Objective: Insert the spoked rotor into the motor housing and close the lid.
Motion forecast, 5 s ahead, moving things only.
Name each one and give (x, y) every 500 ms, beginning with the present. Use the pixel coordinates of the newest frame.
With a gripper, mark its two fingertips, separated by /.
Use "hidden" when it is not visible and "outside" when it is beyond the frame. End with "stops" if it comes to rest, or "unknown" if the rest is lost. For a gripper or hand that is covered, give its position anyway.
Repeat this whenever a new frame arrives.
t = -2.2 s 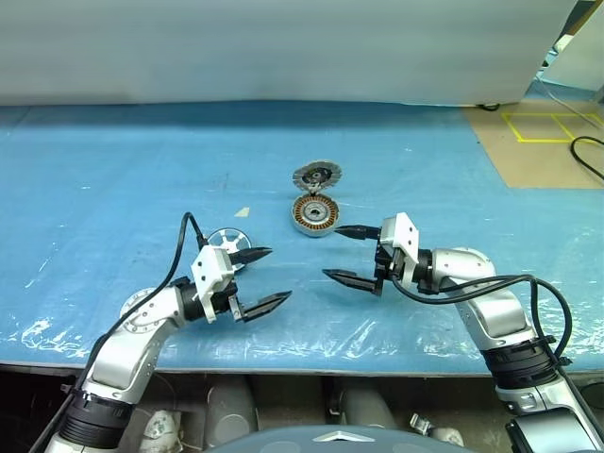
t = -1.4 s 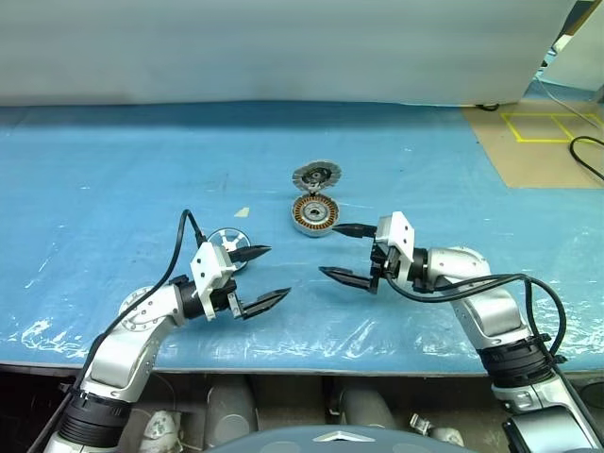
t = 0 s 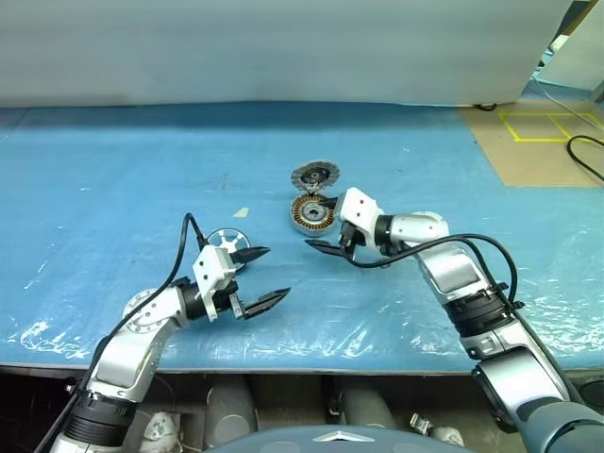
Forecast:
motor housing with copper coils: (313, 214) (316, 215) (320, 231) (318, 258) (317, 263) (319, 263) stops
round grey housing lid: (315, 176) (323, 177) (332, 194) (327, 219) (326, 223) (328, 224) stops
small metal ring: hidden hidden hidden hidden hidden hidden (391, 266) (391, 266) (391, 266) (386, 263) (377, 257)
left gripper: (270, 249)/(291, 289) (271, 249)/(292, 289) (271, 248)/(292, 288) (272, 248)/(293, 288) (274, 248)/(294, 288) (285, 250)/(303, 290) (300, 254)/(317, 295) (296, 254)/(313, 295) (292, 254)/(309, 295) stops
right gripper: (318, 202)/(305, 241) (312, 221)/(307, 242) (314, 245)/(313, 250) (316, 273)/(316, 281) (314, 269)/(314, 286) (329, 254)/(327, 278) (375, 253)/(366, 273) (384, 252)/(374, 271) (394, 252)/(382, 269) (390, 251)/(379, 266) (380, 248)/(372, 261)

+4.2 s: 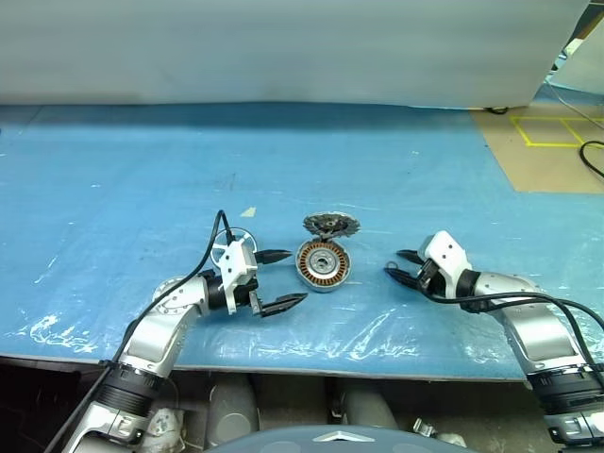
small metal ring: (391, 266) (382, 260) (374, 255) (360, 255) (337, 257) (324, 258) stops
right gripper: (395, 252)/(383, 269) (386, 250)/(376, 264) (376, 248)/(369, 260) (361, 249)/(356, 261) (338, 251)/(336, 264) (326, 252)/(323, 265) stops

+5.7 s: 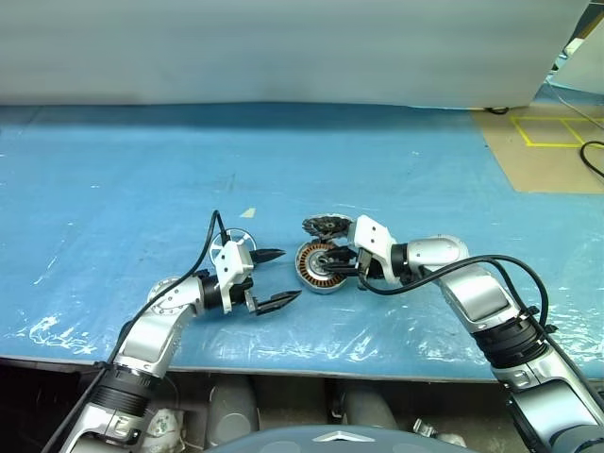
left gripper: (286, 252)/(302, 291) (286, 253)/(302, 291) (285, 254)/(302, 292) (277, 252)/(292, 288) (258, 242)/(269, 268) (240, 231)/(246, 248) (235, 232)/(238, 253) (236, 229)/(235, 258) (237, 235)/(238, 268) (248, 228)/(251, 260) (239, 230)/(243, 260)
right gripper: (324, 254)/(321, 267) (321, 257)/(318, 267) (317, 261)/(315, 267) (313, 263)/(312, 268) (311, 265)/(310, 270) (308, 268)/(307, 271) (304, 268)/(304, 272) (300, 269)/(300, 273) stops

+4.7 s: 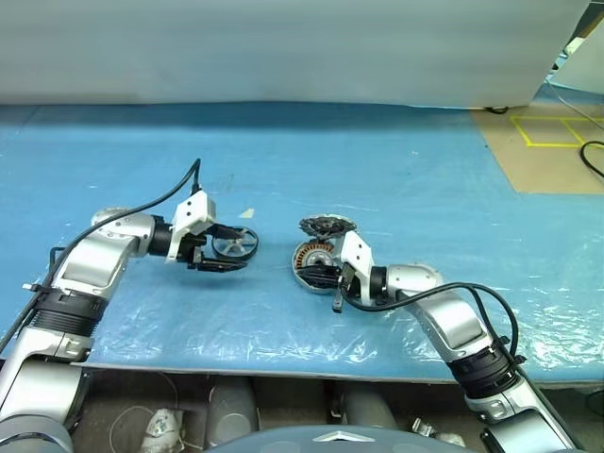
spoked silver rotor: (235, 244) (233, 245) (232, 247) (231, 248) (231, 249) (227, 254) (250, 250) (288, 249) (310, 249) (318, 253) (314, 256)
left gripper: (243, 235)/(247, 265) (236, 227)/(241, 256) (229, 227)/(234, 255) (227, 230)/(228, 260) (233, 231)/(231, 266) (230, 240)/(227, 267) (246, 239)/(247, 257) (281, 240)/(284, 256) (303, 241)/(308, 256) (311, 244)/(317, 259) (309, 246)/(314, 262)
right gripper: (296, 270)/(296, 274) (296, 270)/(296, 274) (295, 271)/(295, 275) (294, 271)/(294, 275) (293, 271)/(293, 275) (293, 271)/(293, 275) (311, 261)/(311, 265) (340, 261)/(339, 265) (352, 261)/(352, 265) stops

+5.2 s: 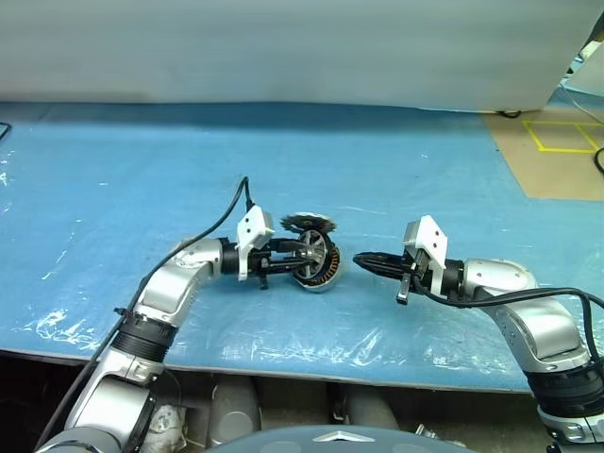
round grey housing lid: (309, 223) (305, 223) (317, 224) (330, 225) (312, 224) (310, 225) (323, 221) stops
left gripper: (306, 245)/(311, 261) (303, 245)/(307, 261) (303, 247)/(307, 263) (306, 242)/(310, 257) (303, 248)/(307, 263) (299, 241)/(307, 264) (308, 234)/(314, 248) (315, 242)/(317, 246) (320, 244)/(322, 248) (324, 248)/(325, 252) (327, 255)/(328, 259)

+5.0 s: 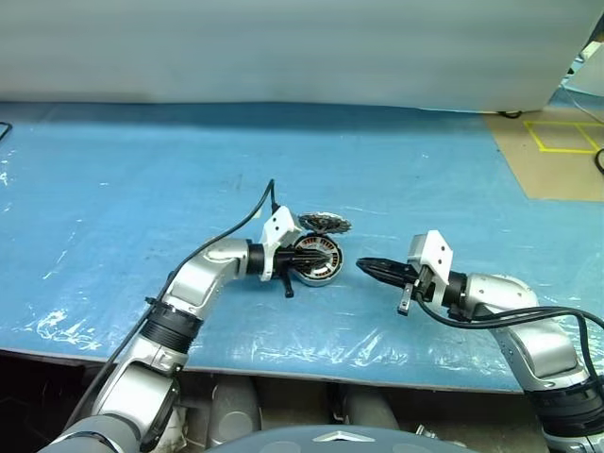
round grey housing lid: (324, 223) (324, 224) (326, 224) (326, 227) (320, 242) (325, 256) (321, 255) (320, 255) (318, 253) (315, 251) (312, 256)
left gripper: (327, 255)/(328, 259) (330, 250)/(331, 254) (314, 176)/(316, 180) (344, 197)/(345, 200) (343, 229)/(343, 233) (338, 274)/(339, 277) (309, 243)/(310, 247) (276, 259)/(277, 261) (274, 260)/(276, 263) (274, 262)/(276, 265) (277, 264)/(278, 267)
right gripper: (357, 260)/(356, 264) (353, 260)/(353, 263) (353, 264)/(352, 268) (367, 264)/(367, 267) (382, 259)/(381, 261) (352, 245)/(351, 249) (332, 226)/(318, 253) (324, 224)/(306, 256) (319, 228)/(304, 260) (315, 232)/(303, 260) (311, 236)/(299, 263)

